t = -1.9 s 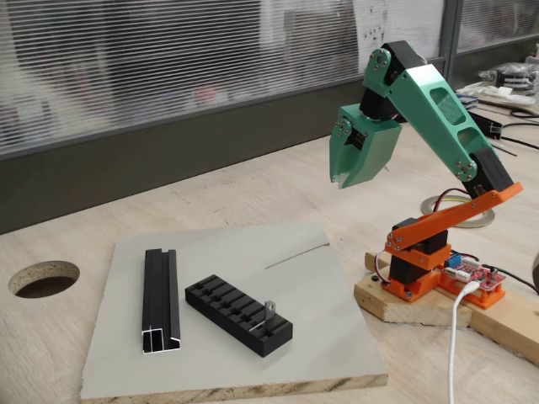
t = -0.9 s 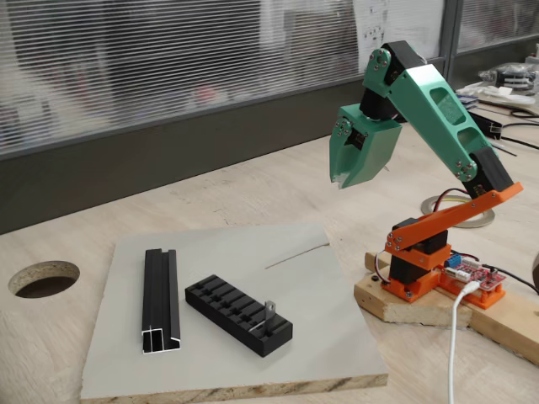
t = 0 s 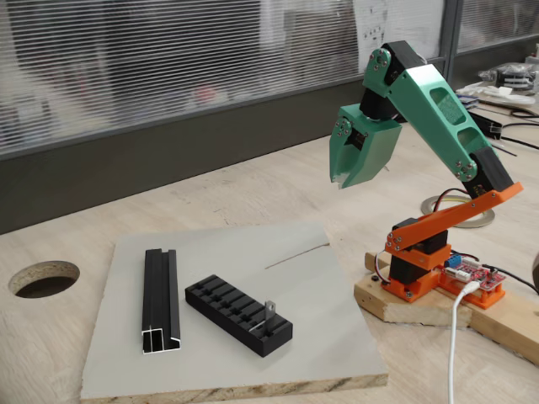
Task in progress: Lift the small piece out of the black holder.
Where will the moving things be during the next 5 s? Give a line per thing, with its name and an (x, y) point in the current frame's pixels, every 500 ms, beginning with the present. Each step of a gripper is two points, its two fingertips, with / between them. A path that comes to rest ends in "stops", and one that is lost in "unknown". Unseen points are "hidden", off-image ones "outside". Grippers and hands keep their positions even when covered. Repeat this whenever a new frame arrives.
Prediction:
gripper: (369, 195)/(365, 191) (369, 195)/(365, 191) (369, 195)/(365, 191) (369, 195)/(365, 191) (369, 195)/(365, 191) (369, 195)/(366, 191) (364, 198)/(360, 194) (355, 234)/(352, 230) (335, 277)/(330, 273) (317, 301)/(311, 297) (307, 295)/(296, 285)

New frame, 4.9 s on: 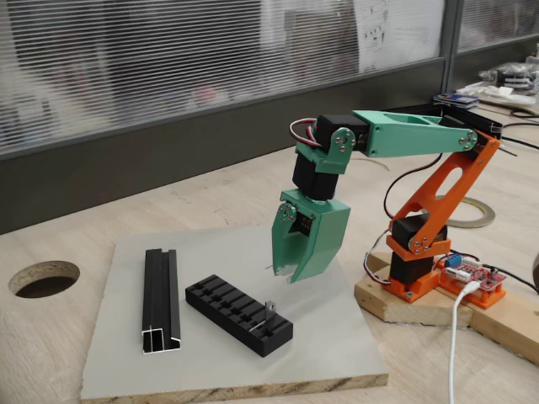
gripper: (307, 294)/(300, 288) (295, 302)/(279, 288) (295, 304)/(278, 290) (294, 302)/(278, 288) (300, 313)/(283, 299) (304, 320)/(288, 306) (282, 323)/(266, 308) (291, 329)/(275, 315) (291, 329)/(275, 315) (291, 329)/(275, 315) (293, 327)/(280, 312)

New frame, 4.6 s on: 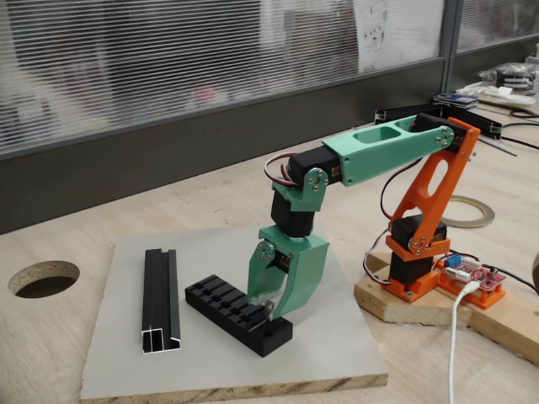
small metal angle bracket: (266, 317) (266, 317) (266, 317) (267, 318) (269, 319) (267, 316) (261, 304) (254, 265) (241, 220) (229, 185) (228, 171)
gripper: (291, 329)/(275, 315) (293, 327)/(280, 312) (294, 327)/(280, 313) (292, 326)/(288, 322) (292, 325)/(291, 324) (291, 324)/(291, 324) (284, 313)/(284, 313) (274, 283)/(273, 283) (254, 223)/(253, 223) (247, 197)/(247, 196) (246, 189)/(246, 189)

